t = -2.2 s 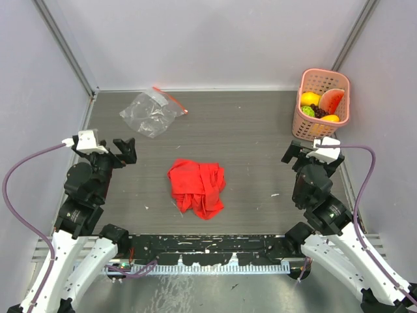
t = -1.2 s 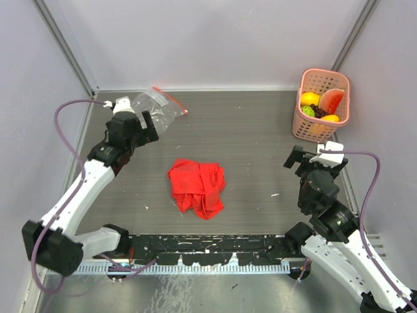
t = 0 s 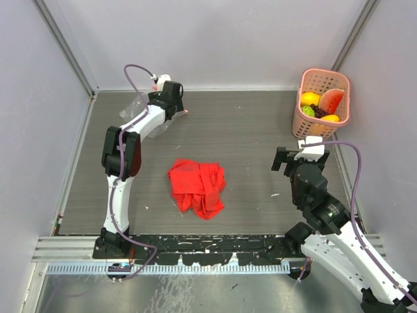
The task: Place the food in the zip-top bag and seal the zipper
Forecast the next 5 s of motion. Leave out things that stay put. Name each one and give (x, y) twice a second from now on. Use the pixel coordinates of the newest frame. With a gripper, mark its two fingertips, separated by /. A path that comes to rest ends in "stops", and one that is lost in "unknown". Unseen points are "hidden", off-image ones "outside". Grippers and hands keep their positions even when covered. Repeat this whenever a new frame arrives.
clear zip-top bag with orange zipper: (153, 113) (152, 115) (151, 117) (163, 122) (177, 128) (189, 130) (197, 131) (201, 133) (201, 135) (201, 137) (208, 133)
robot's left gripper: (158, 110)/(175, 106) (166, 111)/(169, 110) (167, 116)/(168, 116) (171, 116)/(172, 116) (183, 131)/(184, 131) (191, 133)/(192, 133) (197, 136)/(197, 136) (200, 138)/(200, 138) (203, 139)/(203, 140) stops
robot's right gripper: (279, 150)/(307, 152) (268, 154)/(295, 152) (257, 155)/(282, 151) (238, 156)/(260, 153) (223, 143)/(243, 145) (224, 131)/(238, 139) (227, 125)/(237, 134) (230, 121)/(239, 130) (229, 121)/(237, 130) (222, 121)/(229, 129) (221, 125)/(221, 126)

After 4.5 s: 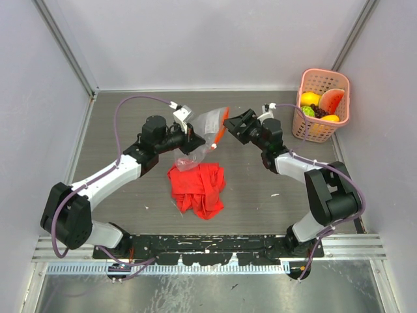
clear zip-top bag with orange zipper: (201, 137) (208, 133) (216, 129) (214, 128) (213, 127) (217, 127) (217, 128) (213, 129) (209, 130) (206, 130) (206, 130)
robot's left gripper: (205, 141)/(205, 141) (204, 140)/(204, 141) (201, 135)/(208, 139) (206, 121)/(220, 125) (207, 119)/(223, 120) (199, 120)/(211, 120) (204, 124)/(206, 124) (204, 127)/(204, 127) (204, 127)/(205, 127) (206, 128)/(206, 128) (195, 128)/(196, 128)
robot's right gripper: (222, 121)/(229, 129) (221, 125)/(221, 126) (224, 124)/(224, 124) (220, 127)/(220, 127) (218, 123)/(218, 123) (218, 124)/(218, 124) (217, 125)/(217, 125) (212, 123)/(217, 122) (205, 125)/(211, 122) (204, 127)/(204, 127) (219, 124)/(219, 124)

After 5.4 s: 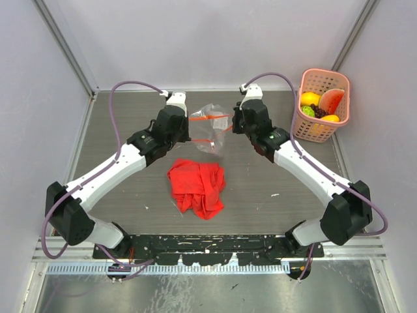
clear zip-top bag with orange zipper: (210, 128) (203, 125) (192, 133) (198, 139) (199, 139) (202, 138) (198, 134) (195, 139) (193, 142) (192, 141) (190, 140)
robot's left gripper: (186, 128)/(186, 128) (186, 118)/(187, 118) (178, 121)/(178, 121) (186, 134)/(192, 135) (189, 140)/(196, 142) (189, 139)/(190, 139) (186, 128)/(187, 129) (192, 138)/(192, 138) (188, 140)/(188, 140) stops
robot's right gripper: (235, 119)/(235, 119) (222, 119)/(222, 119) (219, 126)/(219, 126) (221, 136)/(221, 136) (220, 136)/(220, 136) (223, 137)/(223, 137) (225, 138)/(225, 138) (221, 136)/(226, 137) (236, 120)/(254, 121) (277, 99)/(301, 103) (281, 105)/(303, 109)

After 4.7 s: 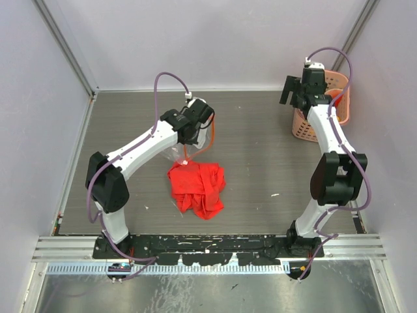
clear zip-top bag with orange zipper: (190, 140) (189, 140) (188, 140) (185, 138) (183, 138) (182, 139) (182, 139) (182, 139) (182, 139) (182, 139) (185, 140)
pink plastic basket: (321, 106) (319, 107) (307, 117) (299, 121) stops
bumpy green fruit: hidden hidden (293, 125) (284, 129) (284, 129) (284, 129) (284, 129) (285, 129) (287, 128) (290, 123) (264, 116)
watermelon slice: (332, 101) (330, 102) hidden hidden hidden hidden hidden hidden (310, 119) hidden (310, 117)
yellow-orange mango: (330, 120) hidden (311, 134) (304, 138) (305, 138) (305, 138) (305, 138) (304, 139) (304, 140) (304, 140) hidden
robot's right gripper: (285, 99)/(307, 104) (276, 108)/(297, 112) (263, 120)/(283, 124) (257, 121)/(278, 124) (289, 111)/(310, 118) (291, 117)/(312, 126) (279, 122)/(298, 129) (275, 127)/(291, 133) (279, 124)/(295, 131) (287, 117)/(305, 125) (260, 108)/(278, 113)

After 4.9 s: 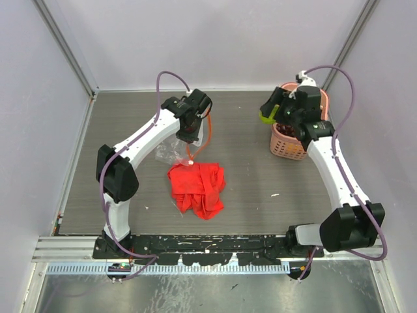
clear zip-top bag with orange zipper: (184, 140) (190, 139) (198, 140) (196, 142) (198, 143) (201, 143) (201, 141) (202, 140) (202, 140) (207, 134) (210, 128)
bumpy green fruit: (268, 115) (230, 124) (213, 133) (216, 135) (217, 136) (217, 137) (216, 138) (216, 137) (216, 137) (216, 131) (214, 127)
robot's left gripper: (188, 141)/(189, 142) (192, 141)/(193, 141) (200, 141)/(200, 141) (204, 140)/(205, 140) (200, 137)/(201, 137) (204, 136)/(205, 136) (203, 137)/(204, 137) (204, 136)/(205, 136) (205, 136)/(205, 136) (205, 136)/(205, 136) (193, 134)/(194, 134)
robot's right gripper: (264, 108)/(281, 114) (224, 120)/(240, 121) (207, 131)/(221, 129) (209, 133)/(223, 133) (212, 128)/(229, 129) (206, 128)/(224, 128) (216, 122)/(235, 121) (229, 138)/(241, 139) (227, 140)/(235, 142) (228, 142)/(228, 142) (226, 121)/(226, 121)

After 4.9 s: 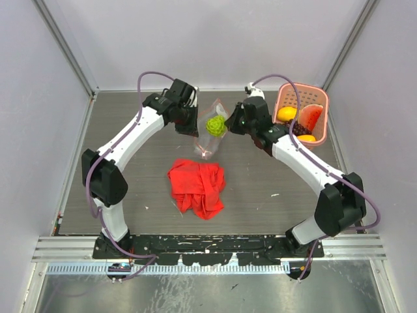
clear zip-top bag with orange zipper: (211, 130) (205, 124) (201, 124) (197, 127) (196, 128) (194, 127) stops
bumpy green fruit: (216, 126) (205, 130) (200, 134) (200, 139) (200, 140) stops
yellow-orange mango: (304, 140) (304, 140) (304, 140) (304, 140) (304, 140) (304, 140) (300, 141) (297, 142) (295, 145) stops
robot's left gripper: (197, 135)/(197, 135) (186, 127)/(187, 127) (174, 119)/(174, 119) (176, 126)/(176, 127) stops
robot's right gripper: (226, 123)/(226, 123) (231, 120)/(231, 120) (227, 116)/(227, 116) (223, 122)/(231, 123) (243, 113)/(261, 114) (282, 116)/(303, 122) (288, 125)/(307, 137) (297, 124)/(310, 141) (291, 128)/(306, 143) (294, 118)/(313, 128) (288, 124)/(308, 130)

